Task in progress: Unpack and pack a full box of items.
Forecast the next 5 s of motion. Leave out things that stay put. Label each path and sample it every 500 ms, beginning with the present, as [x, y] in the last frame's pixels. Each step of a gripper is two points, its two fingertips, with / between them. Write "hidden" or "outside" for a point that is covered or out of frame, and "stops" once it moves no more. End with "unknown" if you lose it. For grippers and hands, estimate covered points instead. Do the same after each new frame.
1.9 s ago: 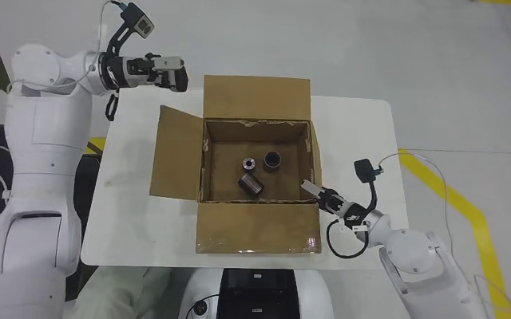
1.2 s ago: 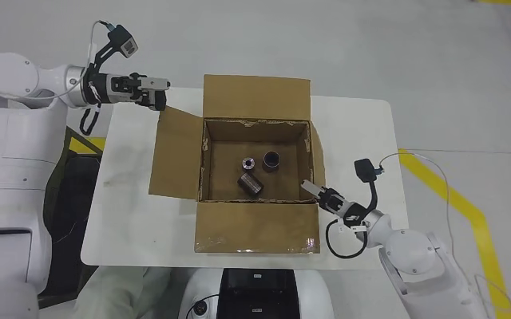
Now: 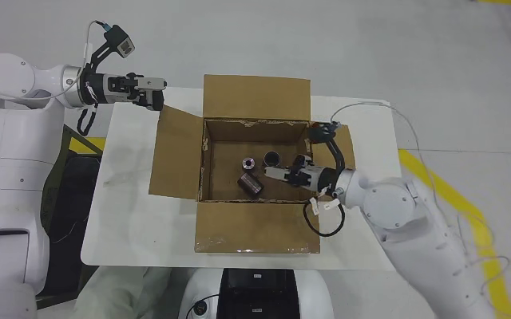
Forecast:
dark metal sleeve: [271, 161] [271, 161] [271, 161] [271, 161] [271, 161] [271, 161] [271, 161] [271, 161] [271, 161] [267, 158] [264, 153]
robot's right gripper: [264, 172]/[295, 163] [259, 171]/[291, 161] [259, 171]/[291, 161] [254, 174]/[286, 159] [245, 181]/[277, 151] [253, 179]/[284, 150] [256, 174]/[286, 149] [258, 172]/[284, 152] [257, 172]/[280, 154] [257, 165]/[270, 154] [254, 161]/[268, 148]

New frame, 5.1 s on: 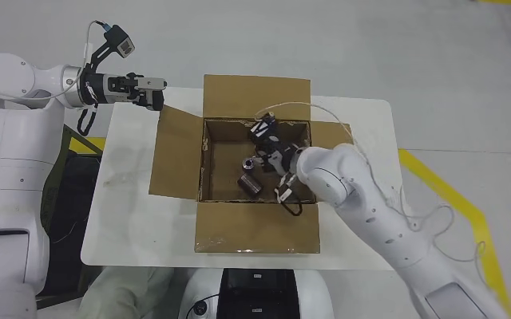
dark metal sleeve: [263, 152] [277, 140] [310, 139] [350, 141] [377, 148] [386, 156] [378, 166] [374, 173] [370, 179] [368, 183] [368, 184]
robot's right gripper: [253, 159]/[267, 146] [265, 146]/[282, 133] [295, 144]/[314, 134] [335, 142]/[357, 136] [364, 146]/[385, 143] [374, 154]/[395, 154] [364, 164]/[384, 165] [360, 172]/[378, 175] [357, 176]/[375, 180] [349, 177]/[378, 185] [364, 166]/[405, 180]

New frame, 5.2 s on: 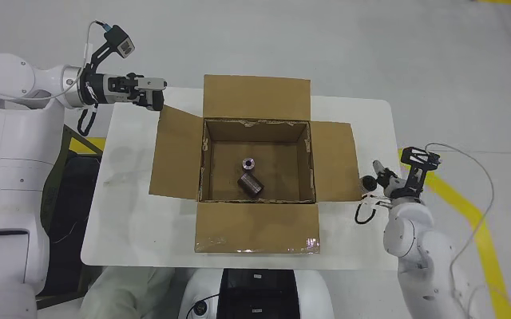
small silver bushing: [248, 165] [248, 165] [248, 165] [248, 165] [248, 165] [248, 165] [248, 165] [248, 165] [248, 162] [249, 156] [259, 145]
robot's right gripper: [371, 161]/[415, 175] [355, 148]/[405, 155] [297, 144]/[350, 133] [240, 164]/[283, 136] [236, 170]/[270, 145] [238, 170]/[268, 151] [235, 171]/[261, 156] [238, 170]/[260, 158] [241, 167]/[251, 162] [241, 159]/[250, 154] [249, 149]/[259, 143]

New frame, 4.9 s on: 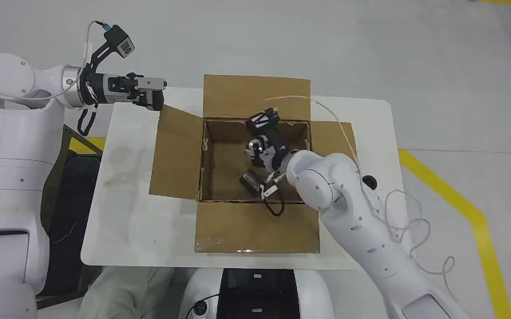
small silver bushing: [254, 146] [280, 141] [325, 153] [346, 161] [350, 166] [365, 176] [383, 188] [400, 199] [395, 204] [384, 209] [376, 209]
robot's right gripper: [246, 151]/[256, 145] [271, 144]/[282, 139] [319, 150]/[332, 147] [341, 166]/[354, 164] [341, 167]/[353, 166] [341, 167]/[354, 166] [368, 168]/[380, 167] [395, 193]/[407, 191] [376, 214]/[388, 212] [368, 210]/[379, 209] [366, 208]/[377, 207]

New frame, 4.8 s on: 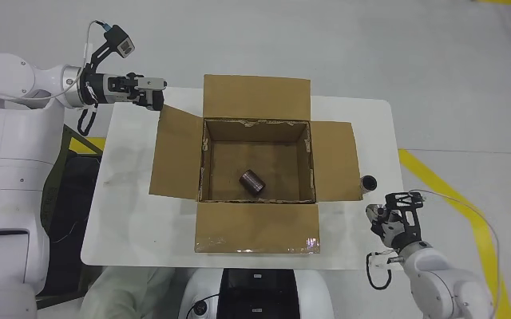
small silver bushing: [378, 211] [375, 206] [372, 202] [371, 200] [370, 201] [370, 201] hidden hidden hidden hidden hidden
robot's right gripper: [368, 209]/[379, 209] [365, 202]/[375, 202] [364, 199]/[374, 199] [359, 198]/[377, 200] [362, 193]/[409, 198] [370, 171]/[414, 174] [314, 173]/[358, 156] [299, 173]/[346, 151] stops

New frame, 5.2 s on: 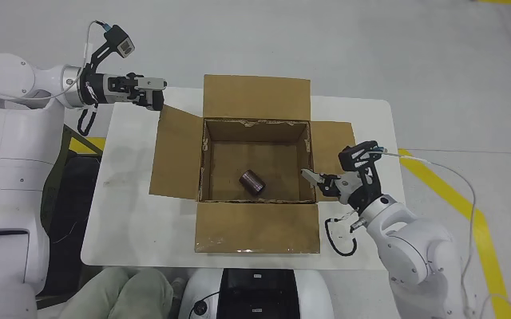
dark metal sleeve: [252, 182] [252, 182] [252, 182] [252, 182] [252, 182] [252, 182] [252, 182] [250, 174] [250, 154] [251, 140] [248, 137]
robot's right gripper: [298, 173]/[346, 151] [258, 175]/[296, 142] [240, 187]/[272, 154] [239, 187]/[272, 153] [236, 188]/[266, 157] [236, 191]/[264, 162] [236, 193]/[259, 169] [239, 181]/[250, 170] [239, 160]/[251, 149] [240, 144]/[255, 131] [238, 145]/[253, 131]

